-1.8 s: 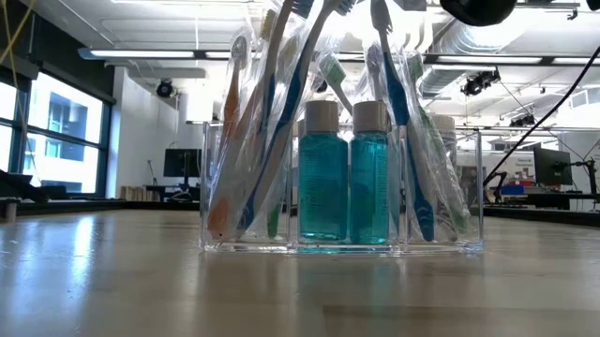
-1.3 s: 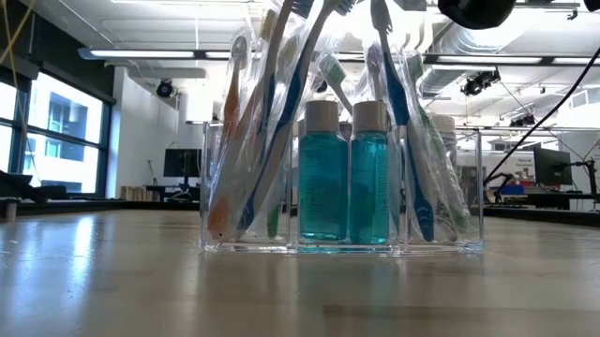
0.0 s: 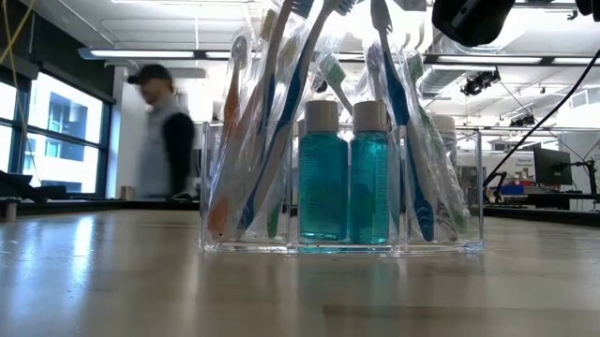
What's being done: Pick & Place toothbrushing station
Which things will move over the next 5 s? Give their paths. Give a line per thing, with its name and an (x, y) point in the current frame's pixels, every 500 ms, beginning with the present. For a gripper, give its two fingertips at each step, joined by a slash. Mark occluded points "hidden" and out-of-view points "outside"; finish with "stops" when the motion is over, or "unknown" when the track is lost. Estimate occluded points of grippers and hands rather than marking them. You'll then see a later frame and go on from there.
wrapped purple toothbrush: hidden hidden hidden hidden hidden hidden hidden (490, 2) (460, 18) (448, 52) (436, 86)
robot's left gripper: outside outside outside outside outside outside outside (153, 67)/(153, 67) (148, 98)/(148, 98) (151, 91)/(151, 91) (151, 91)/(151, 91)
robot's right gripper: outside outside outside outside outside outside outside outside outside (400, 6)/(399, 8) (393, 59)/(392, 61)

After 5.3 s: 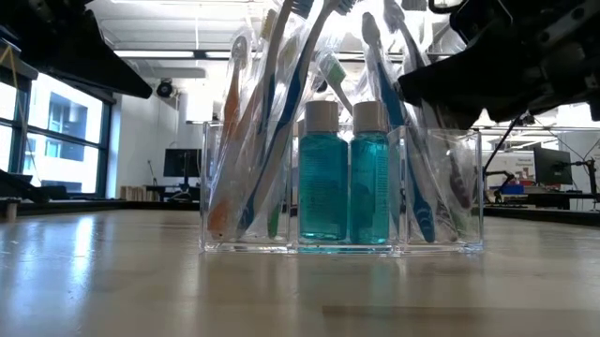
wrapped purple toothbrush: (428, 107) (425, 129) (424, 129) (424, 129) (428, 125) stops
robot's left gripper: (151, 91)/(151, 91) (151, 91)/(151, 91) (150, 91)/(150, 91) (148, 93)/(148, 93) (148, 93)/(148, 93) (148, 70)/(148, 70) (146, 38)/(146, 38) (156, 75)/(156, 75) (132, 115)/(132, 115) (108, 93)/(108, 93) (110, 64)/(110, 64)
robot's right gripper: (400, 84)/(399, 85) (396, 116)/(393, 119) (405, 110)/(392, 124) (411, 108)/(392, 125) (427, 87)/(408, 103) (514, 43)/(481, 66) outside outside (542, 15)/(542, 15) (528, 28)/(527, 28) (526, 41)/(526, 42)

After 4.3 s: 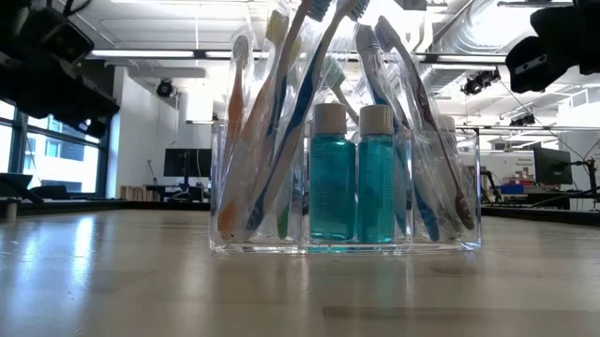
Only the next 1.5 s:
robot's left gripper: (115, 112)/(115, 112) (112, 70)/(112, 70) stops
robot's right gripper: (535, 17)/(534, 18) (526, 40)/(526, 40) (527, 49)/(527, 49) (527, 50)/(527, 50)

